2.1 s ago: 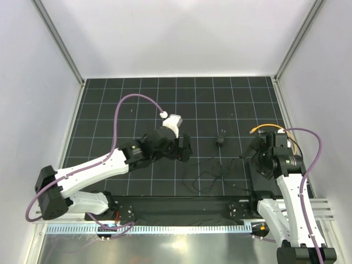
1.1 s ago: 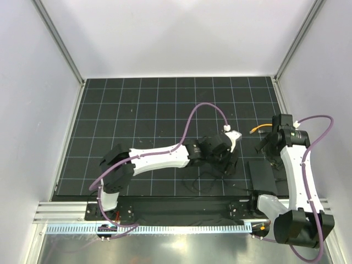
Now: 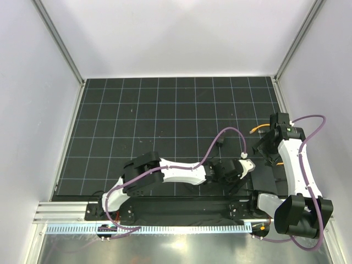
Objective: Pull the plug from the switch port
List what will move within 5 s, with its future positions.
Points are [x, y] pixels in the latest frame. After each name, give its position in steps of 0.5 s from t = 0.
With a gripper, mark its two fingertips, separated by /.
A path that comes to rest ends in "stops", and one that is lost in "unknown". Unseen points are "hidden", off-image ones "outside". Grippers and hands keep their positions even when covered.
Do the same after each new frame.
black power adapter with cord: [215, 168] [215, 168] [215, 169] [214, 170] [213, 170] [213, 170] [212, 170] [212, 170] [212, 170] [210, 170] [207, 168]
left gripper: [240, 189]/[230, 194] [240, 189]/[231, 194] [237, 191]/[232, 195] [235, 191]/[231, 194] [231, 183]/[227, 186] [229, 181]/[225, 184] [228, 181]/[224, 183] [227, 181]/[223, 183] [225, 179]/[221, 182] [222, 178]/[218, 180] [216, 175]/[212, 177]
right gripper: [254, 150]/[269, 164] [252, 150]/[267, 165] [249, 154]/[265, 169] [248, 159]/[263, 173] [247, 161]/[262, 174] [245, 162]/[259, 173] [243, 164]/[255, 175] [241, 164]/[252, 175] [240, 164]/[251, 174] stops

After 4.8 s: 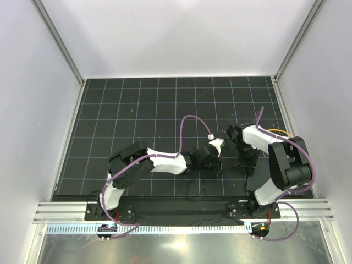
black power adapter with cord: [208, 169] [205, 167] [204, 159] [197, 150] [195, 139] [193, 133] [192, 130] stops
left gripper: [217, 175]/[213, 177] [213, 174]/[210, 175] [215, 161]/[211, 163] [215, 149]/[211, 150] [211, 135]/[207, 136] [206, 125]/[201, 126] [205, 116]/[195, 117] [221, 139]/[213, 140] [229, 161]/[223, 161] [236, 176]/[232, 175] [241, 177]/[237, 176]
right gripper: [239, 164]/[251, 175] [237, 160]/[251, 168] [237, 152]/[250, 161] [234, 153]/[247, 161] [232, 155]/[246, 161] [234, 152]/[247, 158] [238, 151]/[252, 158] [260, 143]/[271, 156] [268, 151]/[275, 165] [273, 156]/[276, 171] [274, 156]/[276, 171]

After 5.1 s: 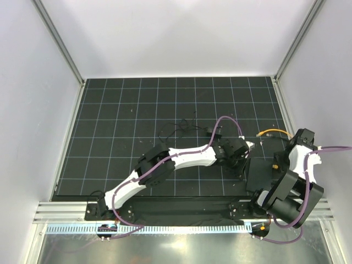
orange ethernet cable: [282, 146] [277, 142] [272, 138] stops
black ethernet cable: [288, 159] [283, 154] [278, 150] stops
left gripper: [242, 177]/[238, 177] [244, 178]/[239, 177] [242, 178]/[238, 177] [240, 174]/[235, 174] [246, 173]/[241, 171] [250, 172]/[244, 170] [252, 172]/[246, 171] [251, 173]/[246, 172] [253, 171]/[247, 170] [248, 174]/[243, 173] [247, 175]/[242, 174]
right gripper: [274, 156]/[276, 171] [265, 153]/[270, 168] [263, 145]/[271, 160] [268, 153]/[271, 169] [264, 158]/[269, 175] stops

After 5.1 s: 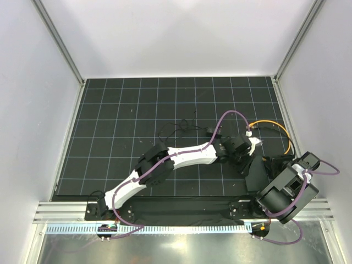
left gripper: [246, 175]/[241, 174] [246, 172]/[240, 171] [246, 172]/[241, 170] [249, 171]/[243, 169] [251, 170]/[244, 168] [250, 169]/[244, 167] [249, 168]/[244, 167] [249, 168]/[243, 167] [240, 165]/[235, 164] [225, 160]/[219, 159] [219, 160]/[213, 158]
right gripper: [263, 158]/[268, 174] [263, 157]/[268, 174] [263, 158]/[268, 174] [263, 157]/[268, 174] [263, 155]/[268, 173] [263, 157]/[268, 174] [262, 158]/[267, 174] [263, 157]/[268, 174] [269, 153]/[274, 169] [282, 146]/[285, 161] [282, 125]/[287, 137]

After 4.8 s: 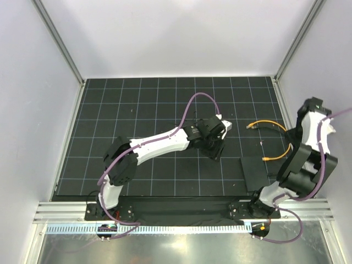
left gripper: [218, 160]/[212, 158] [224, 160]/[218, 158] [231, 160]/[226, 158] [233, 160]/[228, 159] [239, 162]/[234, 161] [232, 161]/[227, 159] [225, 159]/[220, 157] [236, 160]/[230, 158] [241, 162]/[235, 159] [244, 164]/[238, 161] [245, 165]/[239, 162]
right gripper: [285, 133]/[290, 144] [272, 121]/[278, 132] [261, 130]/[268, 138] [259, 139]/[267, 146] [258, 143]/[267, 149] [257, 135]/[266, 143] [257, 140]/[266, 154] [253, 149]/[266, 165] [257, 146]/[273, 164] stops

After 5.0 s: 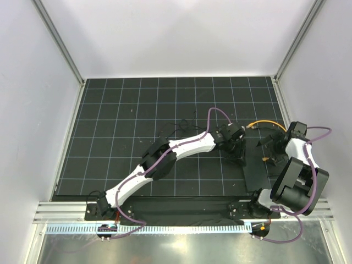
black network switch: [255, 174] [255, 174] [252, 168] [250, 164] [250, 164] [249, 163] [249, 164] [249, 162] stops
orange ethernet cable: [272, 137] [272, 137] [272, 134] [271, 132] [271, 132] [271, 132] [271, 133] [271, 131] [268, 128] stops
black ethernet cable: [278, 150] [278, 150] [275, 145] [274, 142] [274, 142] [273, 142] [273, 143] [273, 141] [271, 138] stops
left gripper: [245, 166]/[239, 162] [245, 164]/[239, 162] [243, 158]/[237, 156] [241, 157]/[236, 154] [239, 156]/[234, 153] [246, 152]/[239, 150] [248, 156]/[241, 153] [250, 158]/[242, 154] [251, 156]/[244, 153] [250, 157]/[243, 154] [249, 158]/[243, 155]
right gripper: [257, 145]/[272, 164] [254, 149]/[268, 167] [253, 144]/[265, 162] [255, 142]/[264, 161] [260, 144]/[266, 163] [259, 146]/[263, 164] [259, 147]/[263, 164] [260, 144]/[263, 160] stops

